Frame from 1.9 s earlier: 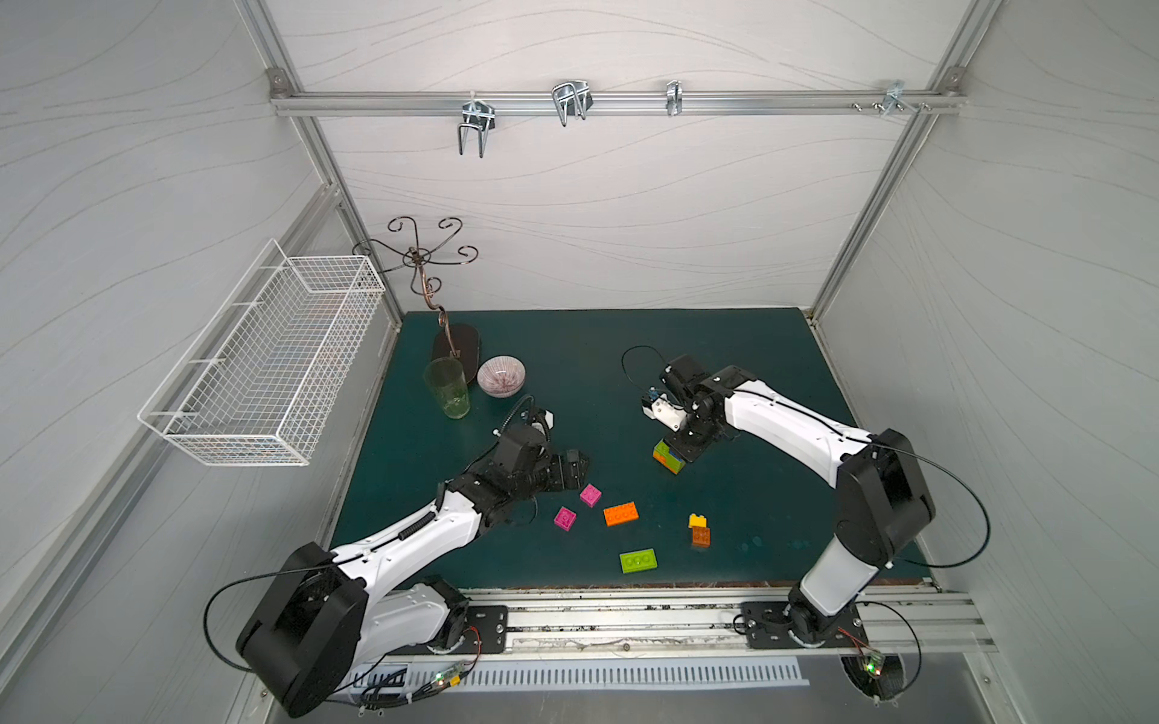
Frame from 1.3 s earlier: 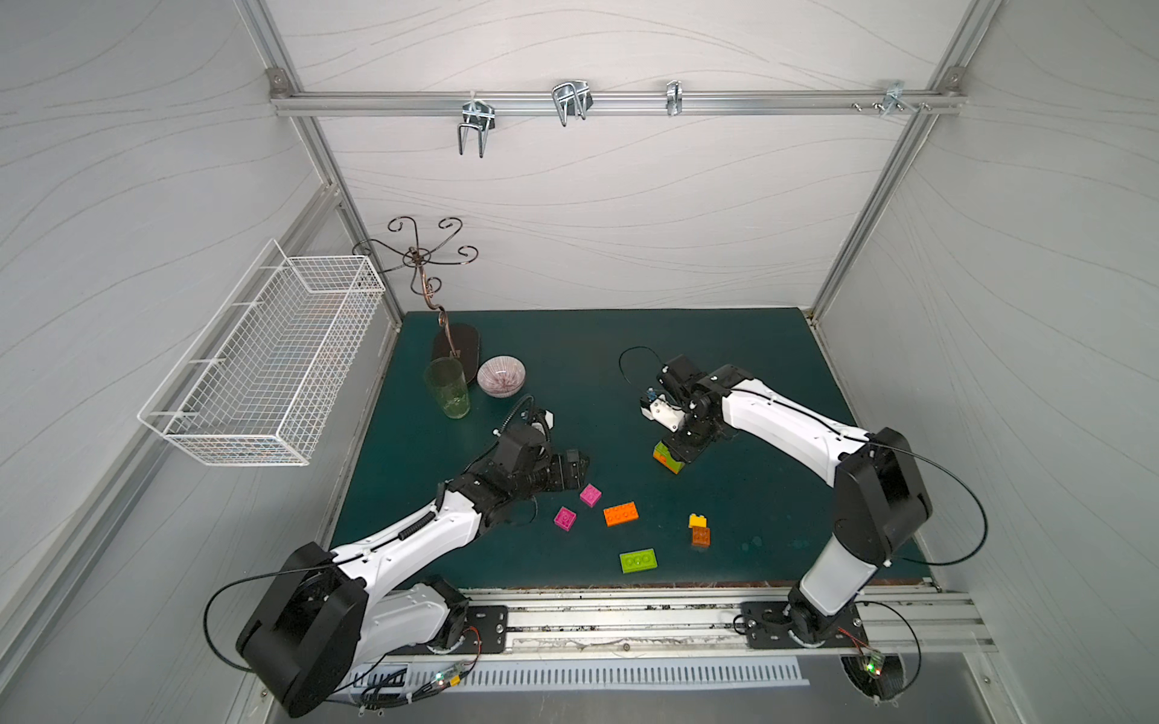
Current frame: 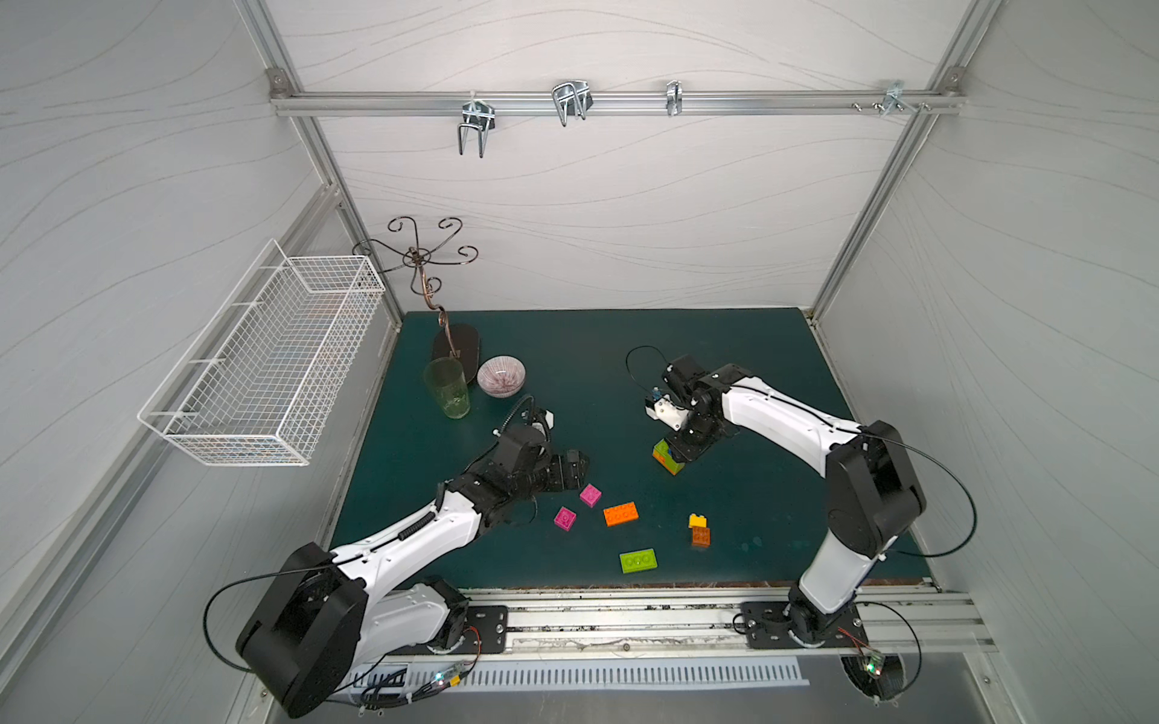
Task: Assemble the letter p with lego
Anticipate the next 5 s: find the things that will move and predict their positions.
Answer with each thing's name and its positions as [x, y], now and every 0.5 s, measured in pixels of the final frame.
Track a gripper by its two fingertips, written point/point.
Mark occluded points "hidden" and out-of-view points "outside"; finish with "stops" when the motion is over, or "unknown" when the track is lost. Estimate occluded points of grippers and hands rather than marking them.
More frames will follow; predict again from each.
multicolored lego assembly: [670, 454] [670, 454] [670, 448] [672, 443] [673, 443] [672, 443] [670, 443] [659, 443] [650, 444] [669, 441] [693, 432]
right gripper: [672, 451]/[686, 462] [667, 453]/[681, 465] [669, 439]/[680, 453] [677, 423]/[684, 444] [680, 422]/[686, 445] [678, 429]/[682, 451] [667, 431]/[669, 451] [650, 439]/[655, 460] [637, 448]/[647, 465] [656, 445]/[677, 449] [680, 439]/[696, 448]

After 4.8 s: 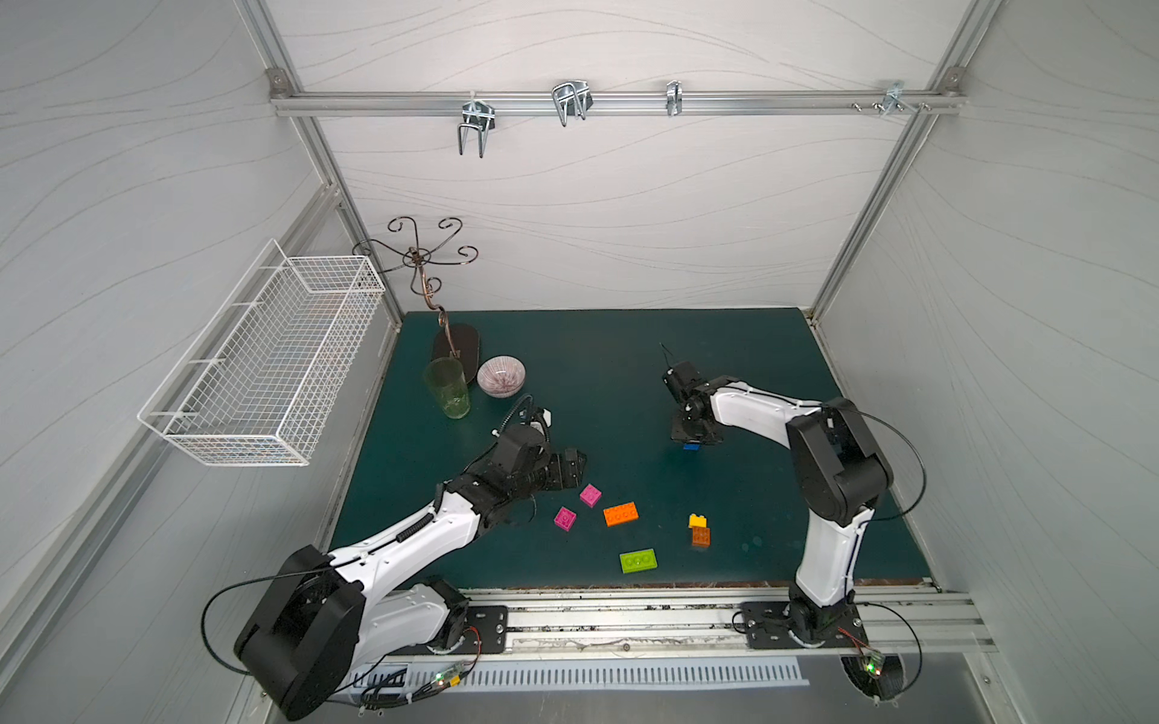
long orange lego brick: [621, 514] [621, 514] [621, 514] hidden hidden [621, 516] [638, 494] [643, 450] [646, 440] stops
left gripper: [587, 458]/[583, 481] [588, 471]/[586, 500] [620, 502]/[610, 534] [646, 519]/[628, 545] [647, 514]/[627, 537] [621, 507]/[627, 525] [636, 485]/[640, 498] [644, 443]/[645, 454] [646, 435]/[645, 446] [646, 432]/[643, 447] [587, 418]/[579, 438]
right gripper: [679, 436]/[703, 440] [680, 444]/[687, 459] [694, 461]/[696, 478] [709, 458]/[711, 473] [713, 455]/[714, 469] [712, 456]/[713, 469] [703, 460]/[705, 474] [671, 467]/[674, 481] [647, 449]/[646, 465] stops

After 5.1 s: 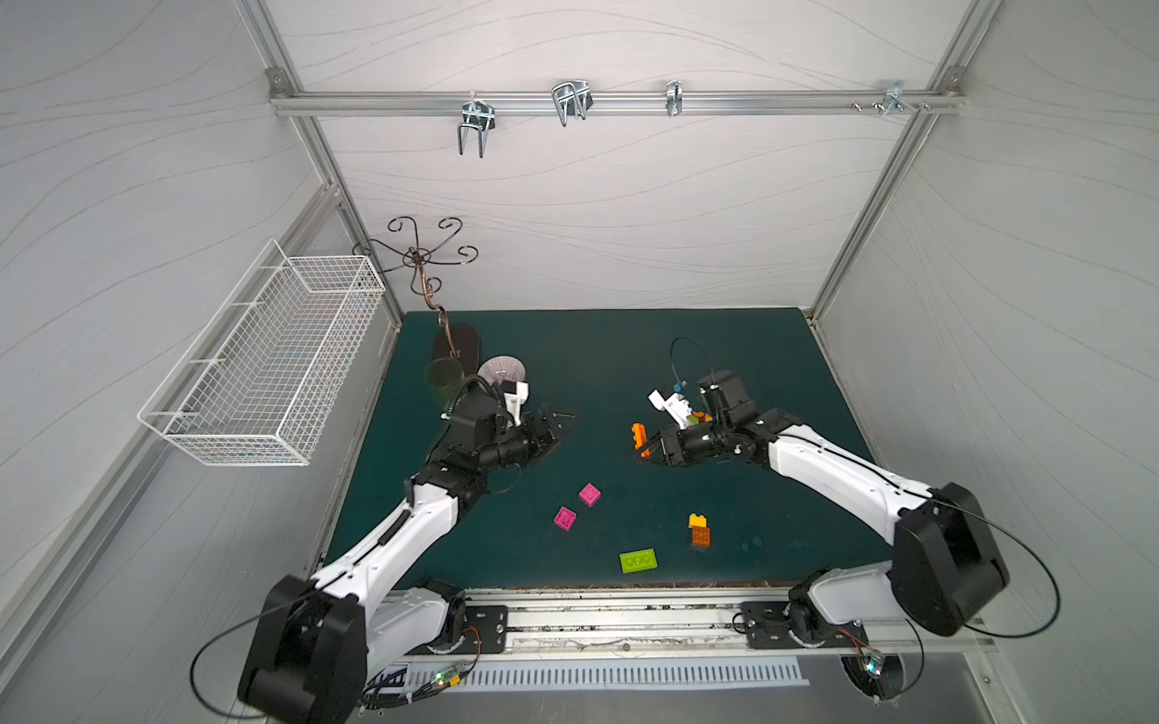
long orange lego brick: [641, 440] [633, 453] [624, 467] [628, 476] stops
left gripper: [572, 414]/[563, 436] [558, 439]/[553, 460] [544, 463]/[544, 483] [548, 482]/[553, 504] [574, 492]/[570, 523] [583, 503]/[576, 527] [563, 509]/[574, 527] [576, 501]/[586, 517] [613, 470]/[620, 484] [624, 469]/[625, 485] [628, 467]/[628, 485]
right gripper: [645, 442]/[645, 458] [635, 455]/[642, 473] [625, 469]/[639, 488] [634, 471]/[650, 489] [652, 462]/[663, 483] [666, 462]/[668, 478] [672, 462]/[675, 478] [679, 460]/[681, 476] [694, 452]/[696, 469] [707, 447]/[709, 464] [708, 447]/[710, 463]

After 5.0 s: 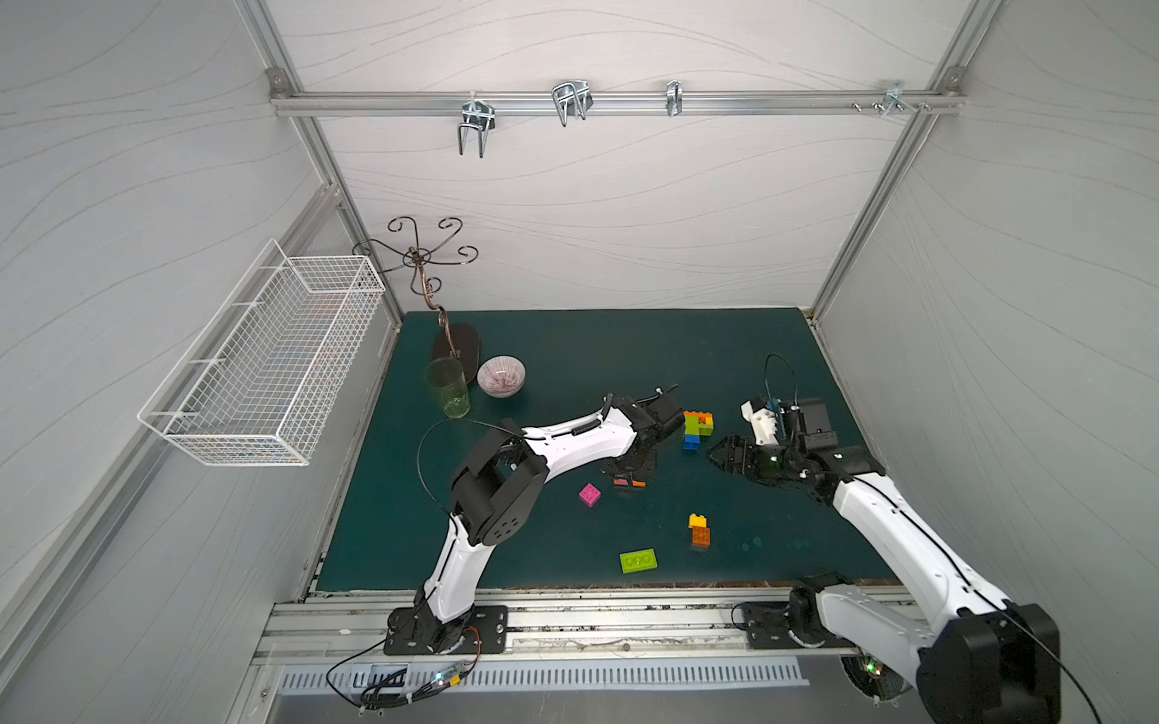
small yellow lego brick: [697, 521] [697, 521] [697, 521] [697, 521] [697, 521] [697, 521] [697, 521] [696, 521] [684, 514] [674, 515] [661, 523]
left gripper: [628, 467]/[628, 485] [627, 467]/[627, 485] [624, 467]/[626, 485] [621, 467]/[623, 483] [621, 467]/[621, 483] [621, 464]/[621, 483] [627, 455]/[623, 479] [626, 462]/[623, 491] [623, 463]/[619, 494] [617, 466]/[615, 496] [618, 473]/[614, 504]
right gripper: [708, 447]/[710, 463] [706, 447]/[708, 463] [706, 447]/[708, 463] [705, 447]/[706, 463] [704, 447]/[706, 463] [704, 447]/[706, 463] [704, 453]/[706, 469] [692, 505]/[700, 523] [676, 501]/[682, 518] [660, 488]/[663, 504] [649, 480]/[651, 496]

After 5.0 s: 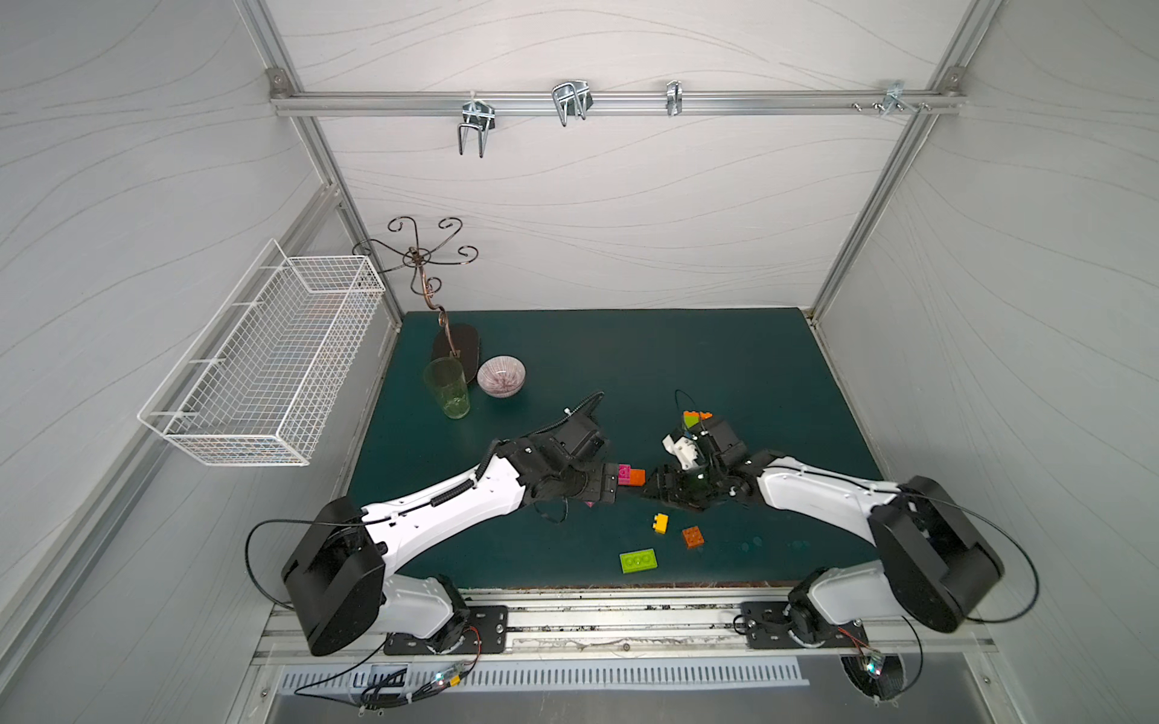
left gripper: [616, 471]/[612, 501] [654, 511]/[638, 536] [674, 529]/[652, 552] [681, 534]/[657, 554] [679, 543]/[654, 563] [675, 548]/[650, 567] [681, 547]/[657, 557] [675, 529]/[654, 542] [665, 532]/[646, 547] stops
right gripper: [646, 481]/[648, 498] [689, 461]/[691, 478] [708, 455]/[710, 473] stops

